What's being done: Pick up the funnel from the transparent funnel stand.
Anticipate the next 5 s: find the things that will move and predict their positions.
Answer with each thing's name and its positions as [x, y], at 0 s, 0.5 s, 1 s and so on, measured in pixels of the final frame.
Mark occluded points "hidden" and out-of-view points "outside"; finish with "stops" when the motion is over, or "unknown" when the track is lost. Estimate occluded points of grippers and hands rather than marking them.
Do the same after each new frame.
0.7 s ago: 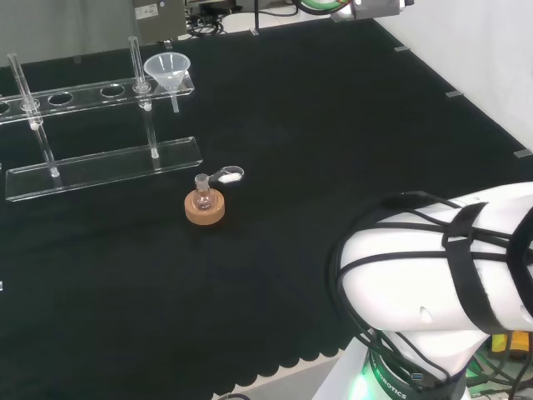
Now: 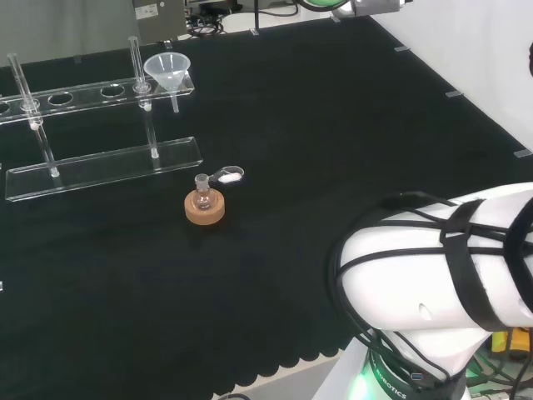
robot's hand: outside outside outside outside [191, 3] [175, 20] [171, 36] [166, 46] [162, 54] [155, 58] [154, 63]

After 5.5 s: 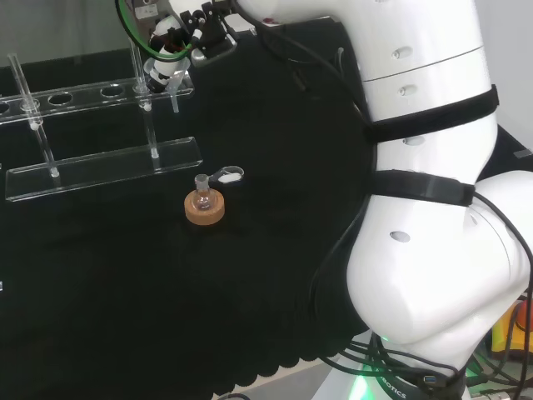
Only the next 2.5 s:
robot's hand: [157, 67] [159, 68] [160, 69] [163, 71] [175, 72] [175, 60]

